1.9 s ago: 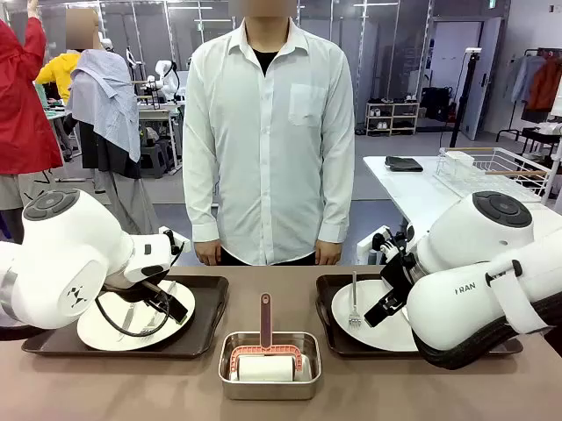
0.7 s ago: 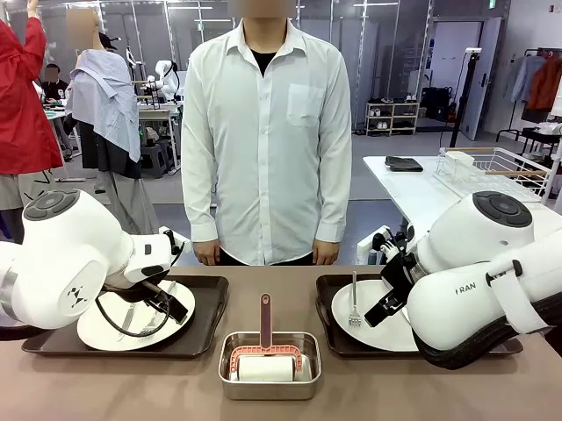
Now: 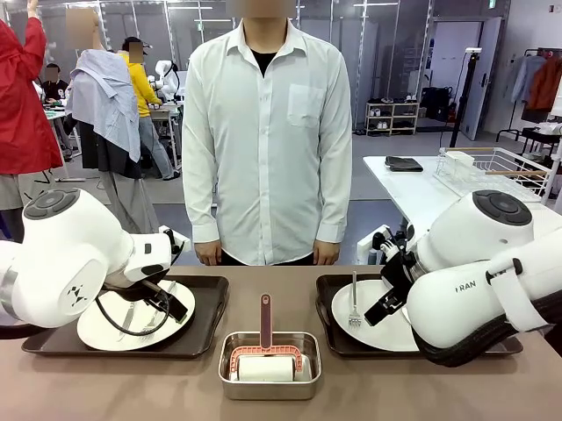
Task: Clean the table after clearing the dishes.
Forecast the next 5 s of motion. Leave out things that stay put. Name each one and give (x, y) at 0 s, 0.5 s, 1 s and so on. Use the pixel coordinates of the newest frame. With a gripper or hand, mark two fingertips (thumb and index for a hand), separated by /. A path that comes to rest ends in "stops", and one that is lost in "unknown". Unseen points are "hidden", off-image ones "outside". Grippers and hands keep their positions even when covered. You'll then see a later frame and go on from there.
dark brown tray: (132, 317) (132, 317) (132, 317) (132, 317) (132, 317) (132, 317) (132, 317) (142, 308) (222, 271) (324, 224) (383, 194)
white plate: (136, 315) (136, 315) (136, 315) (136, 315) (136, 315) (136, 315) (136, 315) (146, 306) (223, 268) (325, 221) (381, 191)
silver knife: (131, 309) (131, 309) (131, 309) (131, 309) (131, 309) (131, 309) (131, 309) (139, 301) (212, 266) (321, 223) (380, 193)
silver fork: (157, 311) (157, 311) (157, 311) (157, 311) (157, 311) (157, 311) (157, 311) (165, 303) (236, 266) (332, 219) (381, 188)
hand on the left: (220, 261)/(214, 266) (219, 261)/(213, 266) (219, 261)/(213, 266) (224, 260)/(218, 265) (223, 259)/(218, 265) (165, 252)/(155, 259) (86, 269)/(75, 282) (63, 289)/(57, 298) (157, 264)/(150, 276) (300, 228)/(299, 242) (390, 206)/(386, 214)
hand on the right: (315, 261)/(321, 266) (313, 261)/(319, 266) (313, 261)/(319, 266) (319, 261)/(324, 266) (324, 262)/(329, 267) (289, 255)/(290, 263) (236, 278)/(239, 295) (229, 292)/(231, 304) (286, 248)/(283, 256) (346, 196)/(342, 203) (368, 170)/(366, 176)
robot's left gripper: (183, 319)/(155, 301) (184, 298)/(158, 282) (139, 238)/(121, 245) (25, 227)/(15, 253) outside stops
robot's right gripper: (400, 300)/(371, 321) (395, 271)/(366, 282) (440, 236)/(413, 224) (558, 231)/(545, 198) outside stops

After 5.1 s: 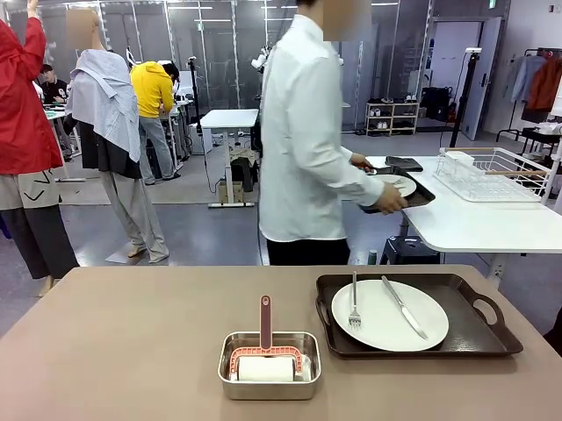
dark brown tray: (392, 189) (411, 187) (416, 183) stops
white plate: (390, 186) (409, 184) (414, 182) stops
silver knife: (388, 188) hidden hidden (415, 185) (416, 185) (416, 180) (414, 153) (419, 125) (420, 120) (416, 121) (414, 136)
silver fork: (388, 183) hidden hidden (414, 182) stops
dark gray cloth: (403, 164) (403, 164) (403, 164) (403, 164) (403, 164) (403, 159) (409, 137) (428, 120) (427, 118) (421, 118) (413, 123)
hand on the left: (405, 202)/(400, 209) (436, 193)/(431, 202) (438, 190)/(435, 198) (433, 185)/(431, 195) (422, 180)/(416, 185) (417, 177)/(412, 183) (427, 149)/(422, 156) (428, 125)/(424, 132) (419, 125)/(417, 132) (415, 126)/(414, 133) (417, 138)/(414, 144)
hand on the right: (371, 167)/(369, 172) outside outside outside outside outside (399, 128)/(402, 132) (407, 112)/(409, 117) stops
robot's left gripper: outside (2, 208)/outside (110, 223)/(92, 218) (162, 255)/(148, 241) (158, 251)/(144, 238) (201, 262)/(201, 243) (241, 264)/(247, 254) (255, 271)/(257, 266) (266, 283)/(267, 281) (270, 298)/(271, 299) (269, 305)/(270, 308)

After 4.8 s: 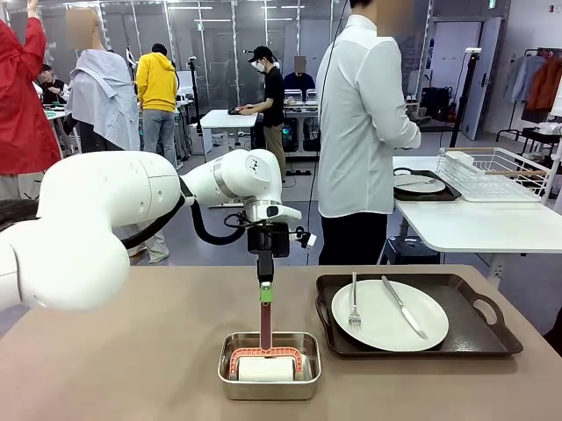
pink lint roller: (266, 353) (266, 353) (266, 350) (266, 342) (266, 334) (235, 274) (195, 286) (178, 301) (185, 294) (191, 290) (190, 305)
silver knife: (413, 124) (415, 153) (416, 167) (414, 156) (413, 145) (412, 144) (443, 149) (465, 160) hidden hidden hidden
dark gray cloth: (415, 119) (408, 128) (405, 135) (406, 141) (407, 147) (412, 147) (404, 142) (398, 139) (393, 145) (399, 148) (401, 151)
hand on the left: (414, 127)/(413, 133) (421, 155)/(417, 161) (425, 165)/(420, 172) (423, 151)/(419, 158) (422, 137)/(419, 145) (414, 139)/(409, 147) (447, 139)/(443, 146) (476, 146)/(473, 153) (458, 159)/(453, 167) (416, 182)/(408, 187) (412, 174)/(404, 180)
robot's left gripper: (269, 302)/(270, 304) (270, 311)/(270, 314) (271, 319)/(271, 322) (270, 323)/(271, 323) (269, 306)/(268, 307) (235, 240)/(231, 240) (169, 268)/(162, 271) (165, 276)/(158, 278) (171, 269)/(164, 272) (175, 269)/(168, 273) (173, 286)/(167, 291)

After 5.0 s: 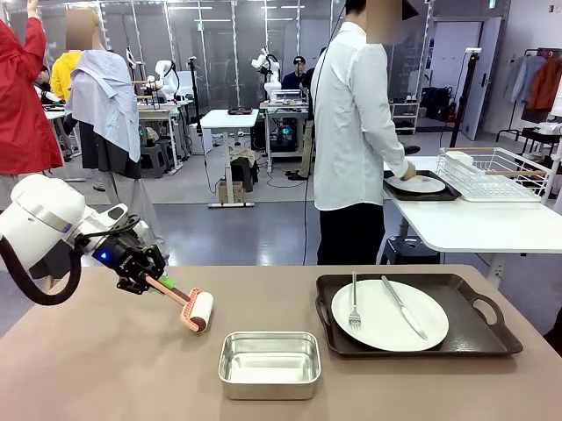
pink lint roller: (190, 305) (174, 305) (148, 306) (109, 302) (75, 295) (63, 281) (65, 291) (65, 290) (82, 269) (130, 245) (167, 248)
white plate: (416, 183) (416, 183) (416, 183) (416, 183) (416, 183) (416, 183) (416, 183) (411, 171) (418, 166) (425, 167) (428, 164)
silver fork: (409, 176) (403, 147) (408, 143) (424, 135) (441, 135) (459, 160) stops
dark gray cloth: (401, 151) (406, 148) (413, 145) (404, 141) (397, 139) (396, 145) (400, 151) (411, 148) (411, 152) (419, 156) (431, 154)
hand on the left: (412, 174)/(404, 180) (405, 144)/(400, 152) (407, 137)/(404, 145) (424, 133)/(422, 140) (443, 133)/(441, 140) (461, 154)/(457, 162) (433, 183)/(430, 191) (419, 170)/(415, 178) (426, 162)/(427, 170) (432, 161)/(435, 170) (433, 159)/(435, 167)
hand on the right: outside outside (413, 132)/(414, 138) outside outside outside outside outside outside (420, 149)/(425, 153) (423, 147)/(429, 152)
robot's left gripper: (173, 286)/(167, 291) (158, 289)/(153, 294) (127, 291)/(123, 297) (101, 290)/(96, 295) (54, 281)/(49, 285) (43, 263)/(38, 266) (46, 274)/(40, 277) (45, 273)/(40, 276) (57, 261)/(52, 264) (114, 206)/(112, 206) (176, 227)/(177, 223)

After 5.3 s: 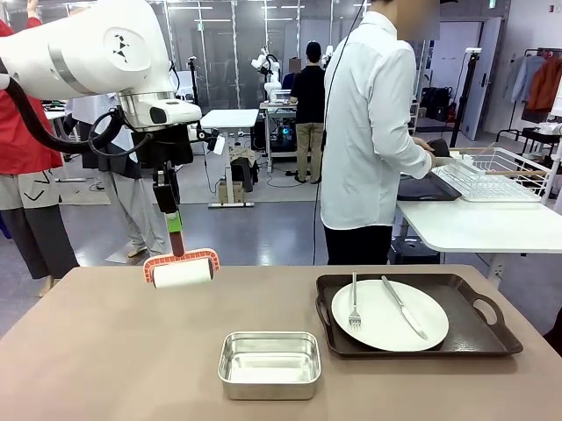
pink lint roller: (180, 258) (194, 266) (245, 300) (265, 314) (268, 327) (267, 339) stops
white plate: (430, 163) (516, 128) (520, 146) (510, 157) stops
dark gray cloth: (436, 151) (393, 159) hidden hidden (393, 158) (399, 164) stops
hand on the left: (435, 158)/(436, 166) (511, 128)/(507, 136) (531, 122)/(527, 134) (519, 145)/(515, 155) (469, 184)/(461, 194) (345, 217)/(353, 221) (372, 212)/(380, 214) (328, 225)/(332, 228) (284, 237)/(284, 242) (246, 248)/(244, 254) (236, 252)/(233, 259)
hand on the right: (427, 145)/(434, 150) outside outside outside outside (394, 160)/(400, 158) (385, 161)/(390, 160) (370, 178)/(374, 180) (354, 195)/(357, 200) (341, 213)/(344, 220) (339, 235)/(342, 242)
robot's left gripper: (177, 229)/(178, 225) (193, 237)/(195, 233) (249, 274)/(251, 269) (274, 285)/(275, 281) (274, 299)/(275, 295) (269, 310)/(269, 306) (264, 307)/(267, 295) (261, 304)/(265, 290) (262, 300)/(266, 286) (262, 302)/(266, 288) (263, 295)/(266, 283)

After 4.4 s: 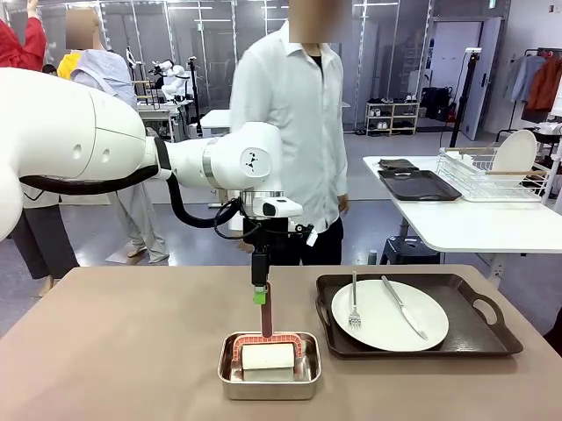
dark brown tray: (412, 316) (412, 316) (412, 316) (412, 316) (412, 316) (412, 316) (412, 316) (412, 316) (390, 292) (369, 250) (362, 213)
white plate: (390, 316) (390, 316) (390, 316) (390, 316) (390, 316) (390, 316) (390, 316) (390, 316) (374, 293) (361, 252) (360, 213)
silver fork: (355, 303) (355, 303) (355, 303) (355, 303) (355, 303) (355, 303) (355, 303) (355, 303) (341, 284) (331, 250) (339, 218)
silver knife: (404, 308) (404, 308) (404, 308) (404, 308) (404, 308) (404, 308) (404, 308) (404, 308) (385, 284) (365, 245) (355, 208)
hand on the left: (249, 247)/(246, 253) (238, 251)/(235, 258) (227, 255)/(224, 263) (251, 262)/(246, 268) (223, 260)/(220, 267) (262, 250)/(267, 260) (292, 266)/(293, 276) (318, 279)/(310, 290) (306, 268)/(299, 279) (296, 244)/(294, 259) (319, 217)/(318, 234)
hand on the right: (342, 209)/(344, 216) (339, 231)/(343, 237) (337, 253)/(341, 259) (335, 265)/(340, 271) (323, 261)/(328, 268) (352, 253)/(357, 263) (443, 255)/(453, 266) (484, 294)/(495, 303) (462, 272)/(462, 281) (424, 226)/(417, 233) (387, 184)/(380, 191)
robot's left gripper: (262, 302)/(266, 288) (263, 301)/(266, 287) (228, 231)/(225, 235) (85, 216)/(81, 233) outside outside stops

